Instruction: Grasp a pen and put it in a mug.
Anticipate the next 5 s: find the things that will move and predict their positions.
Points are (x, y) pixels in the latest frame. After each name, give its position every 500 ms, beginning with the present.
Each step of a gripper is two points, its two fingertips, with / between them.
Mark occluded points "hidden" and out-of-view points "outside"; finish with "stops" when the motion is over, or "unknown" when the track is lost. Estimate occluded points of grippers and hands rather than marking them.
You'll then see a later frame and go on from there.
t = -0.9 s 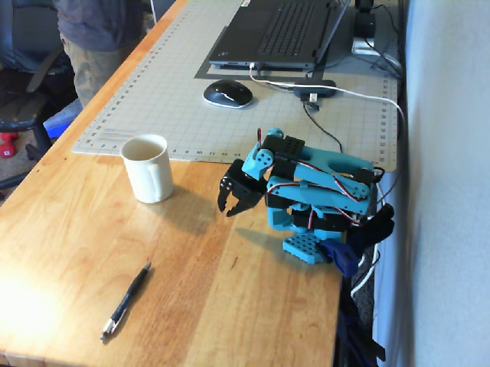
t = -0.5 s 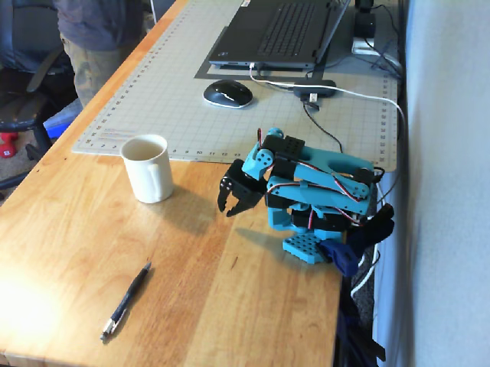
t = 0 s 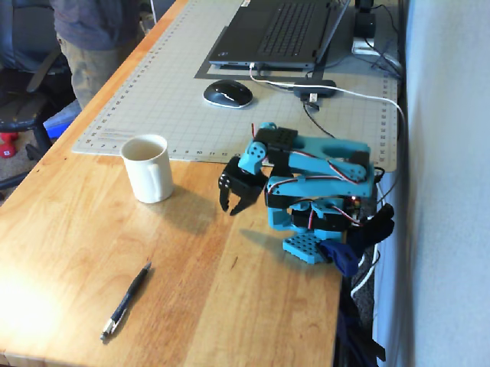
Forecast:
black pen: (126, 301) (126, 301) (126, 301) (126, 301) (126, 301) (127, 302) (129, 304) (130, 300) (110, 269) (89, 202) (105, 129)
gripper: (229, 216)/(227, 215) (210, 206)/(190, 198) (166, 251)/(145, 239) (124, 288)/(106, 273) (127, 297)/(108, 283) (141, 302)/(121, 288) (144, 302)/(133, 295) (143, 301)/(139, 298) (120, 277)/(116, 274) (88, 210)/(87, 205) (112, 125)/(114, 122)

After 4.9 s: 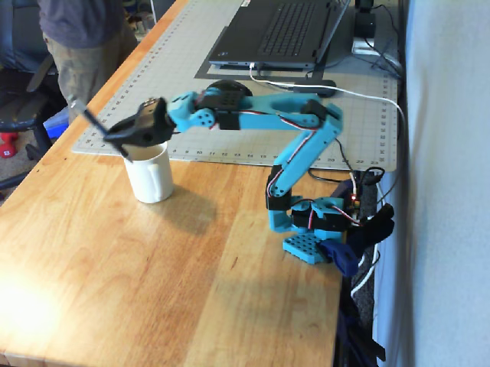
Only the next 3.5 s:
black pen: (103, 130) (117, 125) (131, 121) (136, 134) (138, 152) (141, 171) stops
gripper: (104, 138)/(106, 134) (128, 121)/(131, 117) (136, 126)/(139, 123) (134, 136)/(137, 134) (138, 153)/(143, 148) (130, 129)/(133, 122) (164, 146)/(163, 144) (209, 191)/(209, 190)

